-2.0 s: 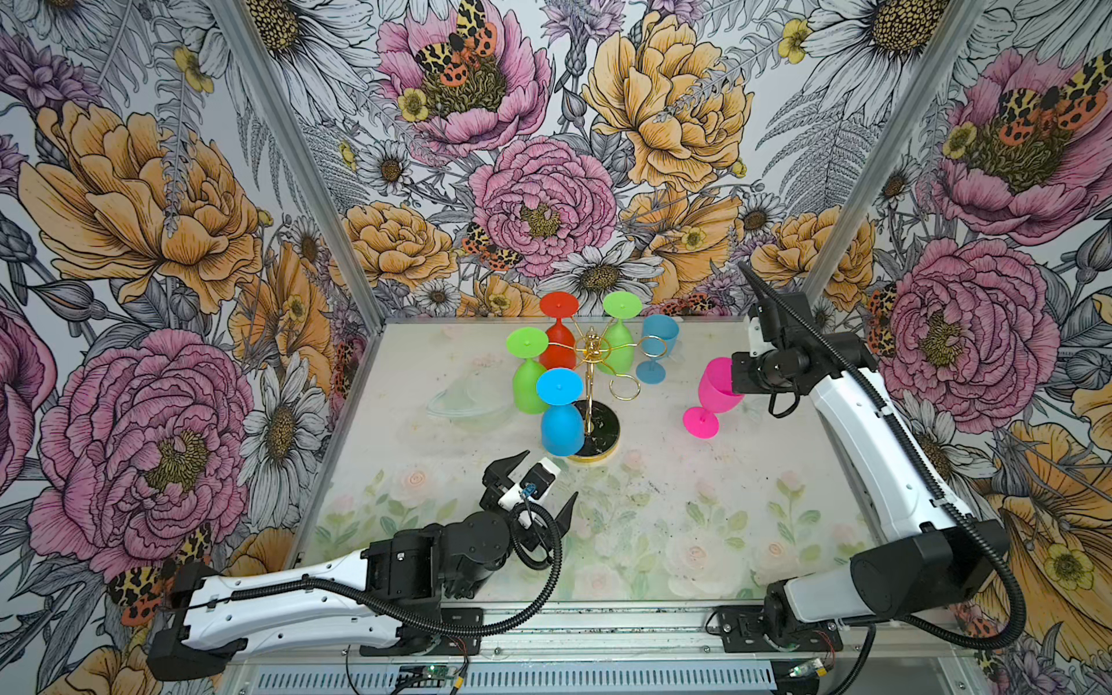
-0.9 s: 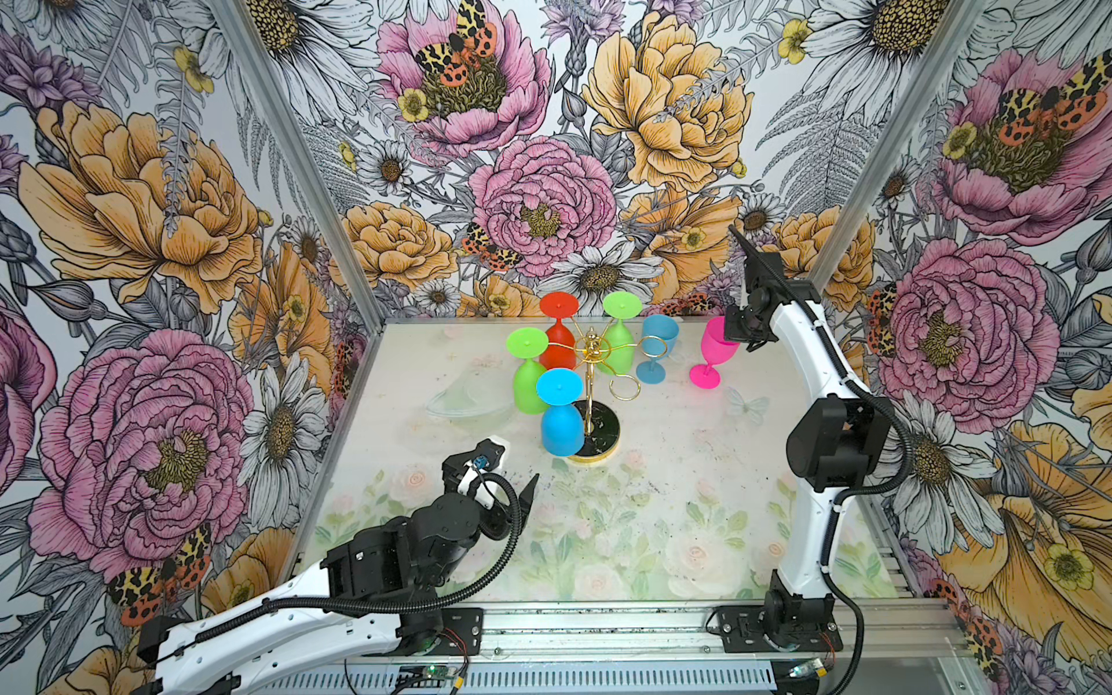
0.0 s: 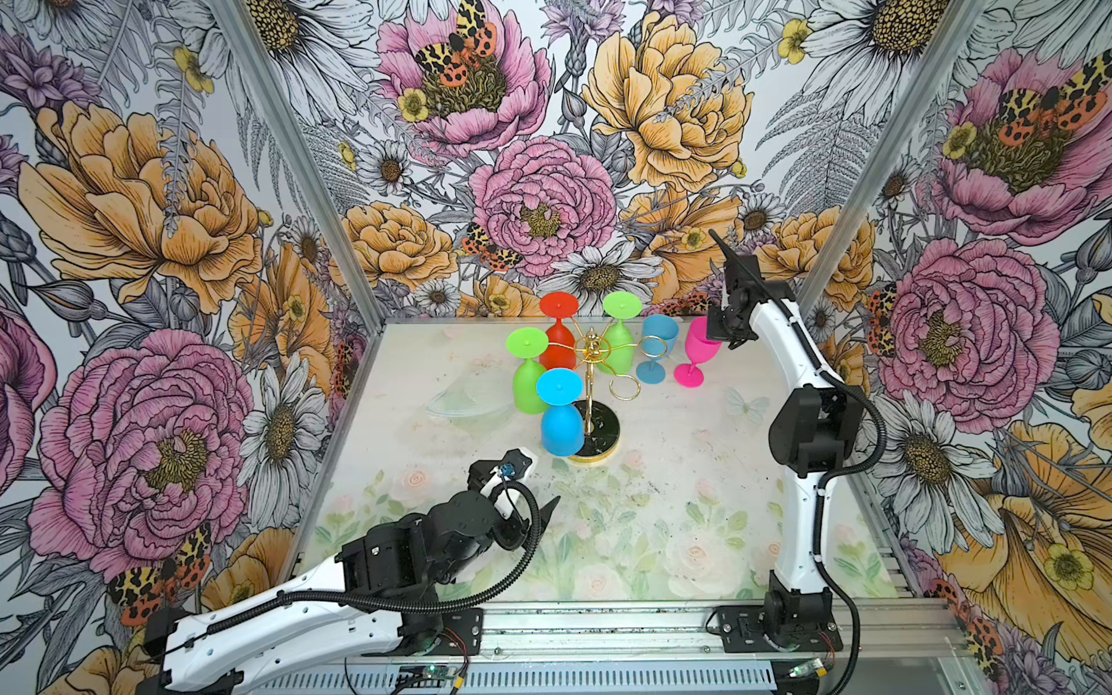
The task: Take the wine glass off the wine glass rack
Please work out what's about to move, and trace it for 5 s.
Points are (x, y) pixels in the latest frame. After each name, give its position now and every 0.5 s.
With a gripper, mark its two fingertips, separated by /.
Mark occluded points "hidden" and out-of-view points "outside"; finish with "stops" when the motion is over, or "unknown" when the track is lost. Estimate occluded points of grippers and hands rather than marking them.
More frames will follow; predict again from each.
robot's left gripper: (514, 462)/(557, 498) (514, 463)/(557, 500) (512, 462)/(555, 500) (513, 463)/(556, 500) (499, 455)/(545, 486) (478, 429)/(529, 446) (494, 420)/(533, 422) (521, 411)/(543, 402) (530, 399)/(541, 388) (539, 397)/(546, 388) (543, 394)/(549, 388)
robot's right gripper: (722, 334)/(724, 334) (715, 332)/(716, 332) (715, 331)/(717, 331) (710, 328)/(723, 329) (714, 292)/(746, 295) (704, 346)/(737, 348) (696, 404)/(724, 404) (690, 414)/(717, 413) stops

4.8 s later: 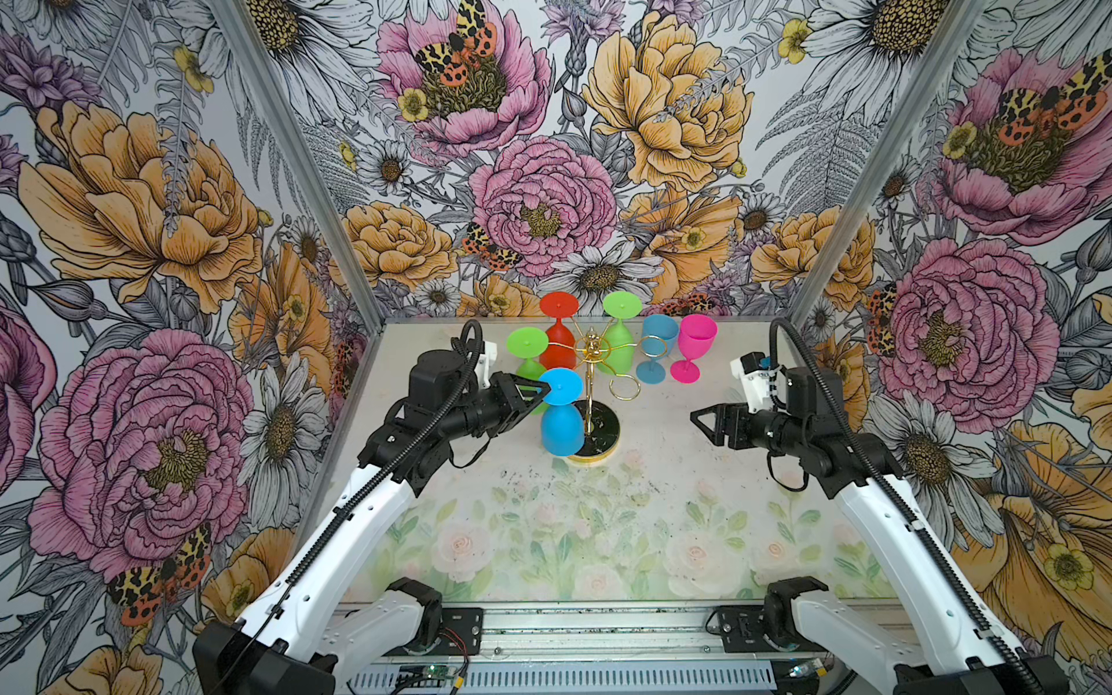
blue wine glass: (561, 414) (560, 413) (556, 410) (550, 407) (553, 401) (558, 399) (561, 392) (555, 388) (544, 389) (533, 404) (552, 429)
robot's left gripper: (543, 395)/(549, 387) (545, 392)/(548, 388) (545, 389)/(547, 387) (543, 386)/(544, 385) (543, 378)/(544, 377) (549, 377)/(550, 375) (551, 369)/(551, 368) (544, 364)/(545, 363) (532, 366)/(532, 365) (515, 389)/(516, 388) (543, 419)/(544, 418)

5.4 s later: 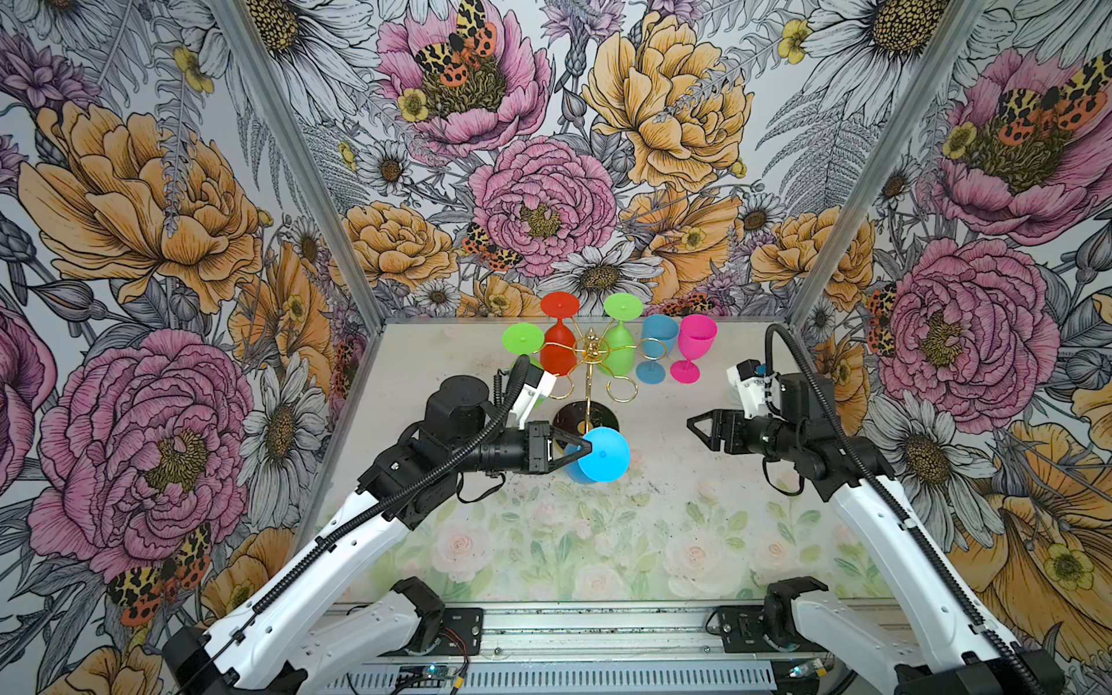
blue wine glass: (596, 457) (621, 464) (638, 464) (629, 460) (632, 464) (633, 455) (639, 451) (641, 449) (640, 447) (652, 437) (674, 420)
robot's left gripper: (589, 448)/(590, 448) (625, 472)/(626, 472) (644, 502)/(644, 504) (630, 518)/(630, 520) (617, 521)/(616, 523) (619, 509)/(618, 510) (622, 503)/(621, 504) (621, 499)/(621, 501) (620, 497)/(617, 502) (621, 491)/(617, 511) (603, 465)/(622, 506)
robot's right gripper: (689, 423)/(715, 423) (699, 419)/(729, 424) (700, 422)/(731, 428) (687, 421)/(717, 423) (671, 414)/(699, 415) (660, 417)/(685, 417) (662, 418)/(677, 419) (662, 420)/(668, 421) (664, 422)/(665, 422) (678, 416)/(679, 416) (701, 397)/(703, 397)

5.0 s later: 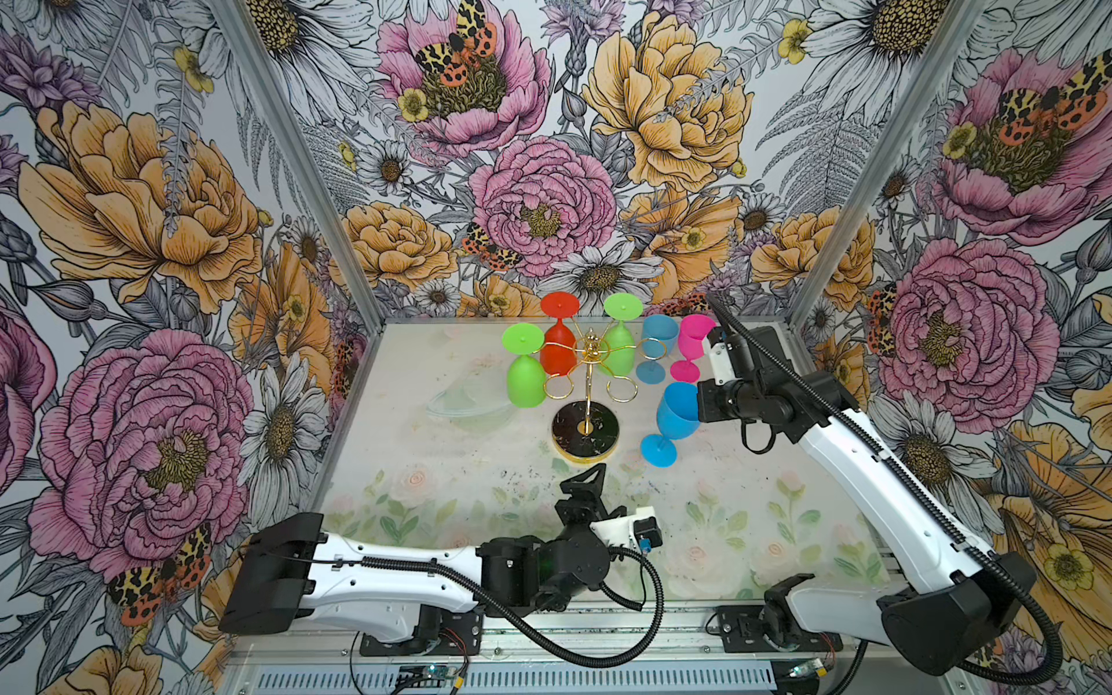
blue wine glass: (674, 420) (675, 398) (669, 386) (664, 381) stops
robot's left gripper: (603, 465)/(622, 506) (542, 437)/(585, 472) (479, 428)/(531, 446) (459, 429)/(512, 436) (452, 429)/(504, 433) (448, 431)/(500, 434) (446, 434)/(498, 436) (445, 436)/(497, 439) (445, 430)/(497, 431) (440, 387)/(483, 378) (479, 354)/(508, 342)
robot's right gripper: (701, 397)/(703, 397) (700, 381)/(701, 381) (694, 363)/(695, 363) (685, 356)/(686, 356) (684, 358)/(685, 358) (684, 355)/(685, 354) (683, 352)/(684, 352) (680, 351)/(687, 350) (677, 336)/(707, 335) (692, 347)/(730, 347) (693, 380)/(728, 379)

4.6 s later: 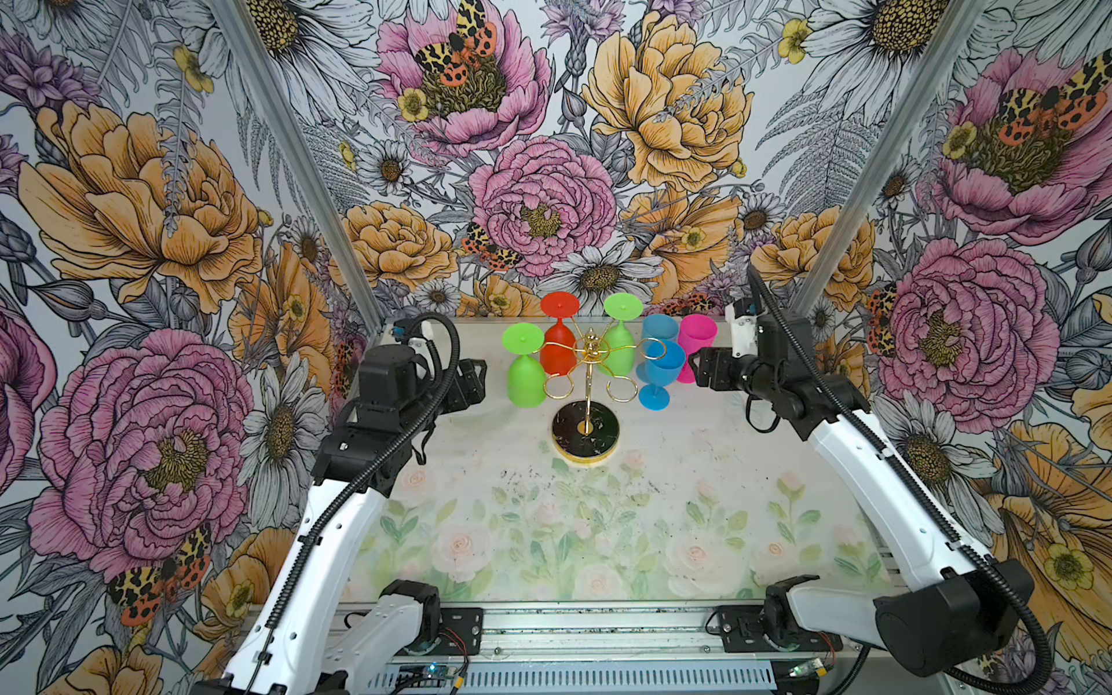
robot's left gripper: (444, 375)/(485, 365) (483, 354)/(511, 340) (501, 348)/(517, 336) (508, 347)/(516, 340) (508, 342)/(512, 339) (512, 334)/(513, 333) (517, 336)/(518, 334) (521, 335)/(521, 334) (531, 330)/(532, 329) (540, 331)/(540, 330) (533, 321)/(534, 320)
robot's right gripper: (690, 358)/(727, 358) (693, 384)/(727, 383) (693, 393)/(727, 393) stops

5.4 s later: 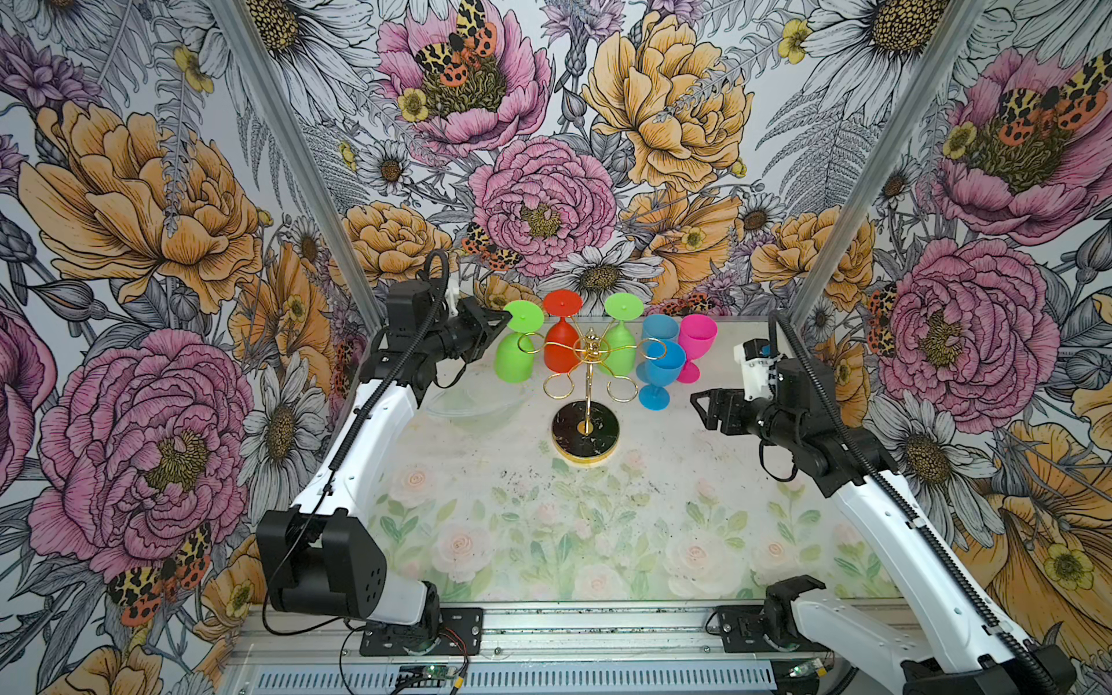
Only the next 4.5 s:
green wine glass: (518, 342) (482, 362) (488, 409) (540, 448) (600, 470) (638, 464) (628, 458) (629, 455) (633, 451) (637, 446)
robot's left gripper: (510, 317)/(510, 315) (471, 333)/(471, 331) (477, 392)/(479, 391) (552, 446)/(554, 446) (608, 471)/(610, 472) (646, 496)/(647, 498) (628, 517)/(628, 520) (618, 517)/(618, 519) (620, 509)/(620, 511) (621, 501)/(620, 503)
robot's right gripper: (692, 397)/(726, 397) (692, 398)/(726, 397) (690, 398)/(724, 398) (689, 399)/(722, 400) (691, 412)/(726, 416) (688, 416)/(722, 420) (677, 403)/(708, 406) (668, 403)/(696, 405) (652, 410)/(674, 410) (655, 413)/(669, 413)

